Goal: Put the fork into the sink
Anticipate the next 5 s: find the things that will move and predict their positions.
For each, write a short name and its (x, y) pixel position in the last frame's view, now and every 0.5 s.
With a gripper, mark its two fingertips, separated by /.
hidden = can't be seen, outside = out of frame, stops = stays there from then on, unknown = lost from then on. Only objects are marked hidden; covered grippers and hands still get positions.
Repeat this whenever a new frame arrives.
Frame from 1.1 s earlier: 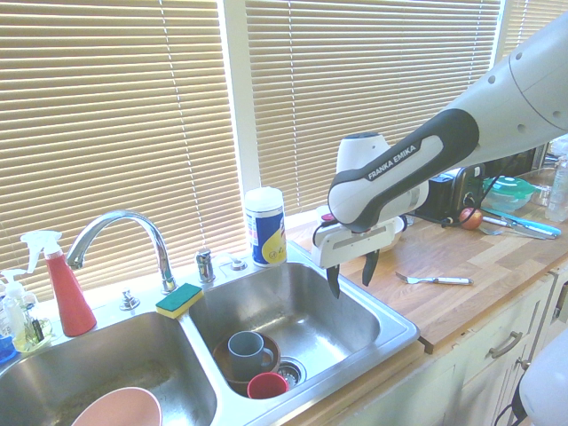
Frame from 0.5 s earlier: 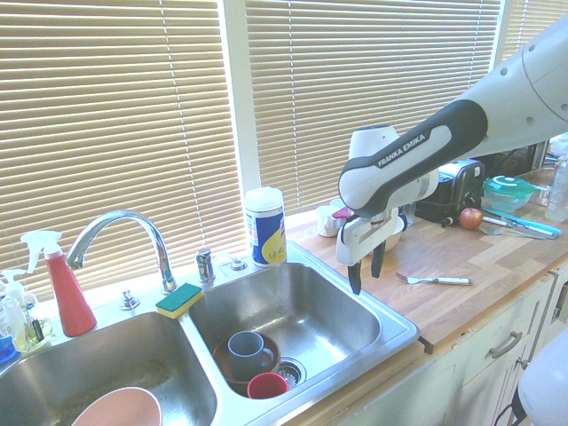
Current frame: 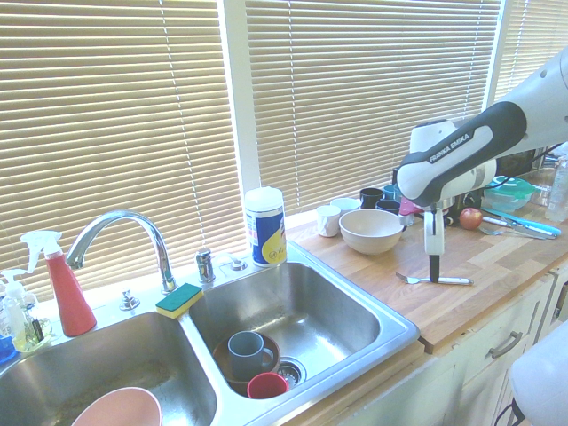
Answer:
metal fork with white handle: (434, 280) (434, 280) (434, 280) (434, 280) (434, 280) (435, 280) (433, 274) (403, 261) (338, 267) (301, 300) (294, 334)
white Franka gripper with black fingers: (434, 282)/(434, 265) (444, 284)/(444, 268) (445, 290)/(444, 273) (444, 291)/(443, 277) (442, 288)/(441, 280) (441, 286)/(442, 281) (438, 279)/(439, 276) (407, 266)/(410, 263) (339, 273)/(344, 269) (301, 305)/(307, 301) (293, 338)/(298, 335)

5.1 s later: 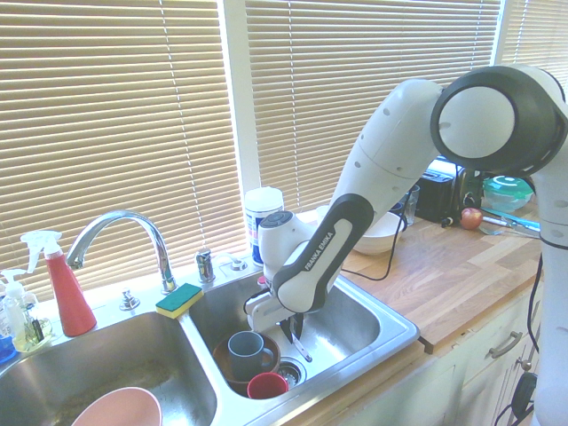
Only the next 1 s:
metal fork with white handle: (293, 338) (298, 352) (300, 361)
white Franka gripper with black fingers: (292, 343)/(297, 339) (298, 357)/(304, 354) (301, 367)/(307, 365)

